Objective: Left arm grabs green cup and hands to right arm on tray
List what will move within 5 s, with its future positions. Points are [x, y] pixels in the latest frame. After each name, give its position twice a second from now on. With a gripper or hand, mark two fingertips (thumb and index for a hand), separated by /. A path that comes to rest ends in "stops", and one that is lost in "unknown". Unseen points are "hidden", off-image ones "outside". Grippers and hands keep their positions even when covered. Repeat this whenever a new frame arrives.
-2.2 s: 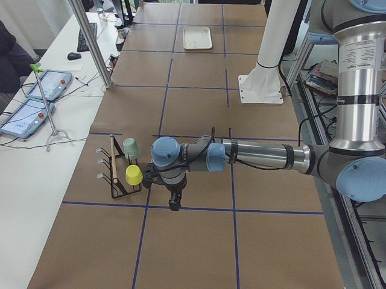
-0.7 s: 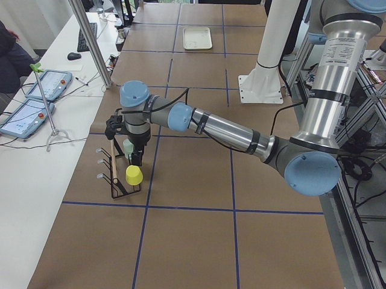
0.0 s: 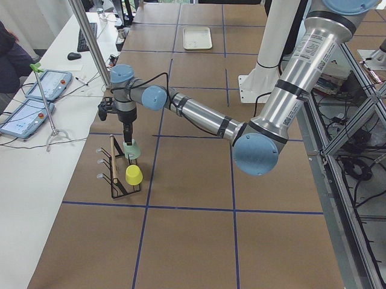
pale green cup: [131, 149] [131, 149] [131, 149] [131, 149] [131, 149] [130, 149] [129, 148] [128, 145] [134, 130] [140, 114] [146, 98]
robot's left gripper: [130, 145]/[131, 131] [126, 148]/[127, 135] [128, 149]/[129, 136] [131, 151]/[131, 138] [131, 152]/[132, 140] [130, 154]/[131, 141] [129, 152]/[129, 143] [129, 147]/[129, 138] [140, 135]/[140, 126] [144, 117]/[142, 107] [151, 101]/[147, 90]
robot's right gripper: outside outside outside outside outside outside outside outside outside outside [183, 5]/[182, 2]

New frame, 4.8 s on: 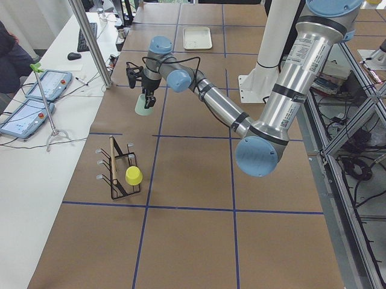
pale green cup: [144, 105] [149, 90] [155, 75] [166, 60] [179, 47] [195, 39] [207, 33] [209, 34] stops
robot's left gripper: [146, 108]/[144, 98] [156, 92]/[151, 81] [162, 78]/[157, 67] [172, 65]/[166, 54] [187, 51]/[182, 41] [202, 44]/[199, 33] [208, 43]/[205, 32] stops
robot's right gripper: [188, 2]/outside [180, 6]/[179, 4] [176, 6]/[175, 6] [177, 10]/[177, 14] [185, 16]/[183, 24] [196, 17]/[194, 27] [204, 15]/[203, 28] [206, 13]/[206, 27] [208, 15]/[208, 30] [210, 17]/[210, 32] [210, 19]/[210, 33]

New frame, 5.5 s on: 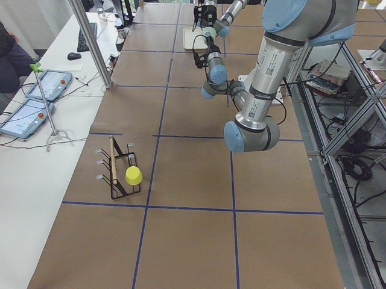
pale green cup: [210, 34] [210, 34] [210, 34] [210, 34] [210, 34] [210, 34] [210, 34] [210, 34] [210, 33] [207, 31] [197, 28]
robot's left gripper: [211, 43]/[208, 33] [211, 43]/[208, 33] [212, 43]/[209, 34] [212, 43]/[209, 33] [212, 43]/[209, 33] [212, 43]/[209, 33] [213, 45]/[209, 32] [213, 46]/[209, 32] [210, 45]/[206, 31] [198, 48]/[194, 34] [180, 66]/[176, 50]
robot's right gripper: [208, 20]/[209, 34] [207, 20]/[208, 34] [207, 21]/[208, 33] [208, 25]/[208, 32] [208, 26]/[208, 32] [208, 28]/[208, 30] [208, 29]/[208, 30] [208, 29]/[208, 29] [208, 27]/[208, 28] [205, 23]/[205, 24] [188, 22]/[188, 23]

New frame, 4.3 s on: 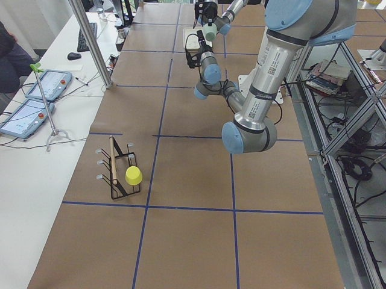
pale green cup: [210, 32] [200, 29] [191, 26] [181, 23] [185, 19] [189, 16] [191, 23] [193, 29] [195, 32] stops
bystander's hand: [17, 40]/[17, 43] [17, 40]/[17, 43] [17, 40]/[17, 43] [17, 40]/[17, 43] outside outside outside [34, 36]/[33, 41] [35, 36]/[34, 41] [37, 35]/[37, 41] [36, 39]/[35, 44]
robot's left gripper: [202, 46]/[199, 31] [185, 61]/[181, 46] [164, 78]/[160, 61] [150, 109]/[150, 90] [145, 136]/[150, 118] [155, 145]/[162, 128] [162, 152]/[168, 134] stops
robot's right gripper: [208, 25]/[208, 25] [193, 22]/[193, 22] [179, 21]/[179, 21] [178, 20]/[178, 21] [183, 17]/[183, 17] [189, 17]/[189, 17] [191, 27]/[191, 27] [194, 32]/[193, 31] [194, 34]/[194, 34] [196, 37]/[196, 36] [196, 38]/[195, 34]

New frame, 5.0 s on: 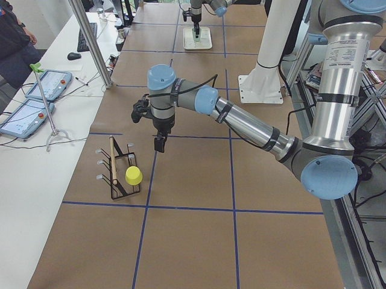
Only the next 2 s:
robot's left gripper: [162, 151]/[168, 134] [162, 152]/[168, 135] [165, 163]/[173, 145] [184, 192]/[189, 171] [198, 207]/[201, 184]
robot's right gripper: [196, 37]/[195, 33] [195, 29]/[193, 22] [191, 7]/[188, 1] [198, 1]/outside [199, 2]/outside

